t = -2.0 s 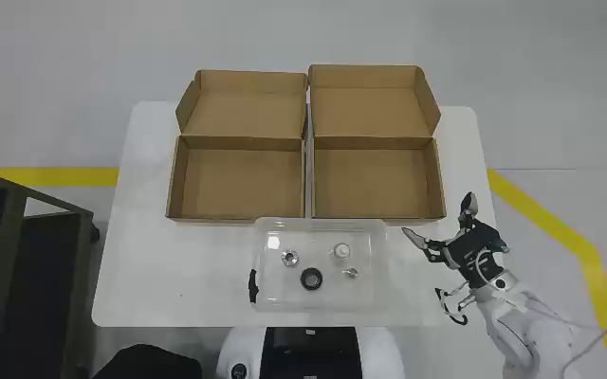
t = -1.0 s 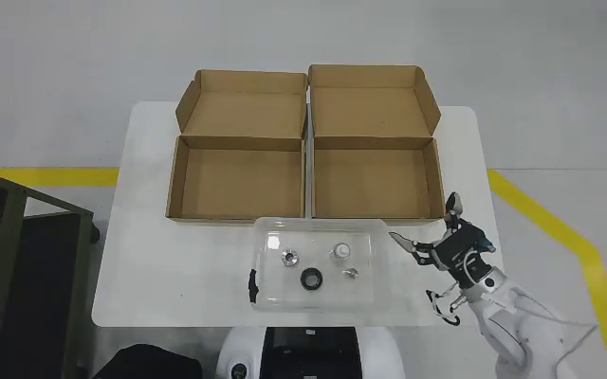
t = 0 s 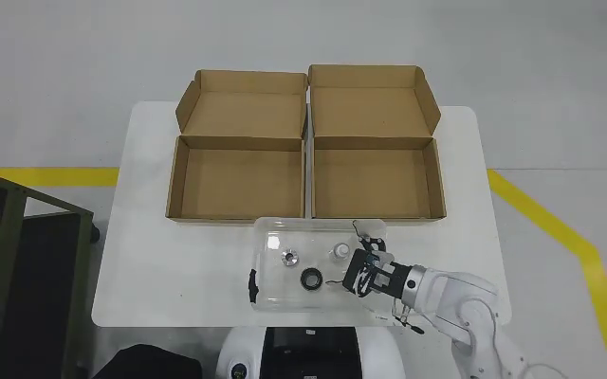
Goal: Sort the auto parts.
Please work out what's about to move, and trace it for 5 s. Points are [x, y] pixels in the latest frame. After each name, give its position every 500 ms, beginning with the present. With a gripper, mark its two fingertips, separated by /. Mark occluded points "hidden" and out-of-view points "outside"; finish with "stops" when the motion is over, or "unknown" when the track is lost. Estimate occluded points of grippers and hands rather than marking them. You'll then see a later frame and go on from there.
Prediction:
white spray bottle: [340, 252] [340, 252] [342, 251] [335, 245] [324, 231] [350, 202] [375, 187] [358, 184] [340, 181] [332, 180] [337, 184]
robot's right gripper: [327, 286]/[351, 225] [329, 274]/[347, 232] [331, 258]/[339, 241] [328, 253]/[336, 234] [312, 241]/[322, 219] [342, 211]/[357, 186] [374, 200]/[389, 173] [353, 196]/[368, 171] [323, 188]/[337, 172] [324, 181]/[336, 168] [328, 184]/[339, 173]

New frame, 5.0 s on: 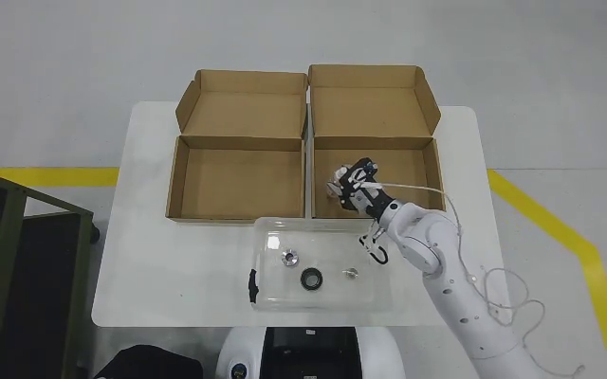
small yellowish fuel filter: [351, 273] [351, 273] [351, 273] hidden hidden hidden hidden hidden hidden [323, 226] [311, 206]
robot's right gripper: [328, 183]/[340, 172] [317, 196]/[349, 165] [321, 230]/[358, 175] [337, 280]/[364, 217] [347, 289]/[363, 237] [345, 288]/[352, 254] [344, 286]/[349, 260] [345, 276]/[347, 266] [338, 250]/[342, 240] [313, 231]/[319, 220] [305, 212]/[313, 199]

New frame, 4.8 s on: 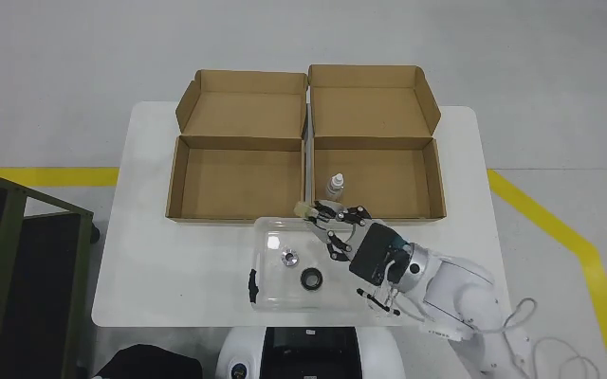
small yellowish fuel filter: [310, 212] [314, 193] [331, 187] [353, 185] [375, 189] hidden hidden hidden hidden [358, 187] [358, 187]
robot's right gripper: [305, 218]/[312, 205] [311, 200]/[320, 186] [318, 194]/[327, 180] [348, 186]/[356, 177] [363, 191]/[370, 184] [354, 190]/[359, 182] [350, 191]/[356, 181] [345, 195]/[360, 170] [336, 224]/[364, 174] [315, 273]/[334, 210] [323, 293]/[335, 228]

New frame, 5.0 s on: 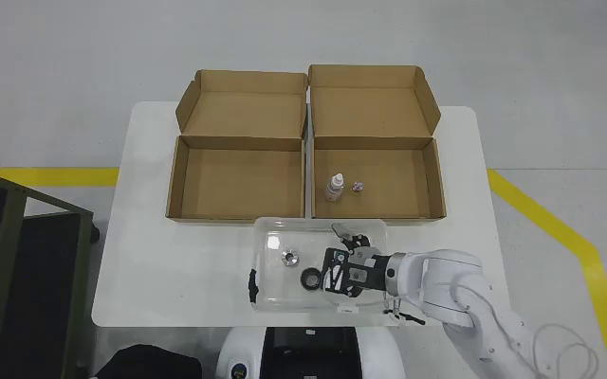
black cylindrical sleeve: [311, 279] [311, 279] [310, 277] [307, 272] [305, 258] [303, 238] [302, 213] [309, 194] [302, 189] [285, 191] [274, 192]
robot's right gripper: [323, 293]/[335, 228] [323, 300]/[332, 242] [306, 299]/[312, 248] [300, 290]/[303, 259] [300, 274]/[304, 248] [295, 255]/[302, 227] [289, 229]/[300, 196] [302, 207]/[316, 171] [292, 210]/[305, 177] [273, 212]/[282, 185] [266, 199]/[275, 175]

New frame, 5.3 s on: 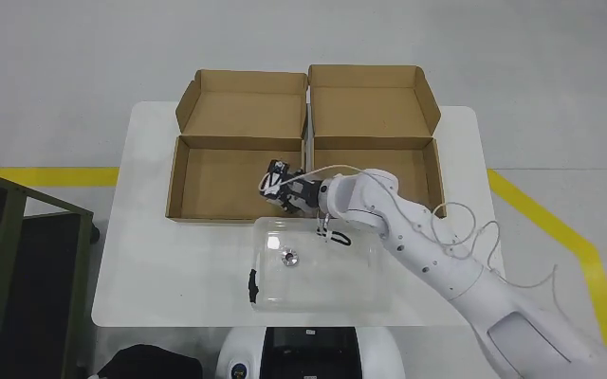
silver metal bushing: [289, 258] [289, 258] [289, 258] hidden hidden hidden hidden [271, 250] [292, 214] [324, 191] [294, 203]
robot's right gripper: [269, 199]/[277, 177] [270, 204]/[277, 183] [263, 210]/[279, 163] [264, 249]/[274, 189] [280, 284]/[284, 237] [284, 279]/[288, 238] [283, 265]/[285, 249] [268, 263]/[271, 244] [277, 224]/[286, 202] [320, 196]/[331, 174] [285, 211]/[294, 190]

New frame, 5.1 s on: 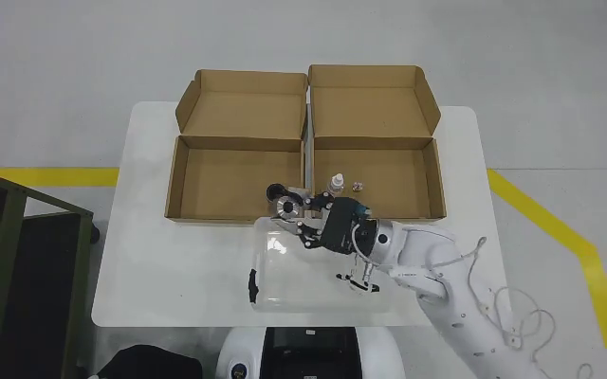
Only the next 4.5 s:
silver metal bushing: [285, 207] [257, 205] hidden hidden hidden hidden hidden [234, 198] stops
robot's right gripper: [274, 216]/[282, 196] [248, 213]/[254, 195] [233, 208]/[238, 192] [230, 205]/[234, 189] [232, 204]/[235, 188] [230, 206]/[234, 183] [215, 206]/[225, 171] [257, 217]/[288, 153] [326, 211]/[375, 157] [399, 215]/[462, 181]

